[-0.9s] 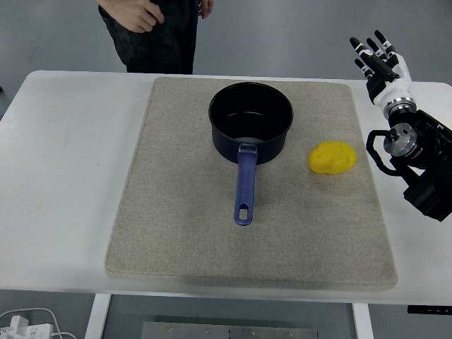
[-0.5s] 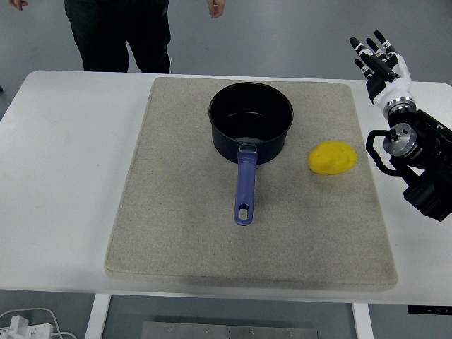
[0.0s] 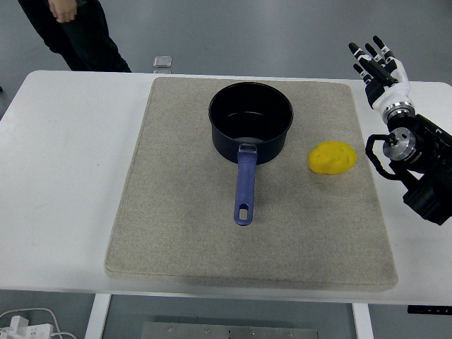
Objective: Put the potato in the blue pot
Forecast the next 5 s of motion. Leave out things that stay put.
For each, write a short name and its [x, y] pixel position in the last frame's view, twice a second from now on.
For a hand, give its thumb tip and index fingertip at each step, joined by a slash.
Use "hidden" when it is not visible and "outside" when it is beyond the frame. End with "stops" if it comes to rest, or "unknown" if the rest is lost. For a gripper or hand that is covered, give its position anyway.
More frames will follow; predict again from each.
yellow potato: [332, 157] [332, 157] [332, 157] [332, 157] [332, 157] [332, 157] [332, 157] [331, 157] [331, 156] [331, 153] [331, 139]
black and white robot hand: [350, 45]/[375, 37] [376, 90]/[369, 51] [355, 127]/[348, 84] [337, 149]/[326, 101] [328, 168]/[316, 120] [333, 175]/[322, 128] [332, 178]/[322, 132] [331, 175]/[322, 135] [331, 172]/[322, 138] [331, 168]/[322, 136] [331, 155]/[323, 122]

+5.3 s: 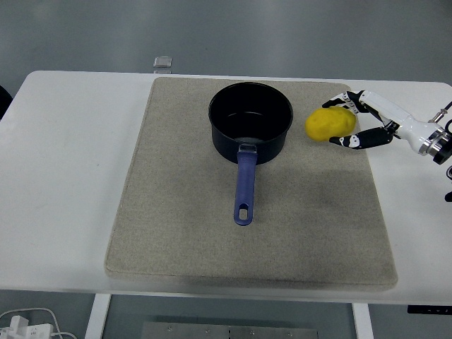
yellow potato: [331, 124] [289, 97] [267, 97] [252, 96] [243, 99] [236, 104] [240, 118] [244, 135] [238, 121] stops
black and white robot hand: [330, 140]/[323, 106] [290, 114]/[279, 78] [269, 113]/[258, 78] [253, 112]/[243, 78] [244, 115]/[234, 81] [237, 120]/[228, 86] [239, 119]/[231, 77] [242, 119]/[234, 65] [270, 55]/[290, 13] [325, 36]/[349, 24] [350, 36]/[373, 32]

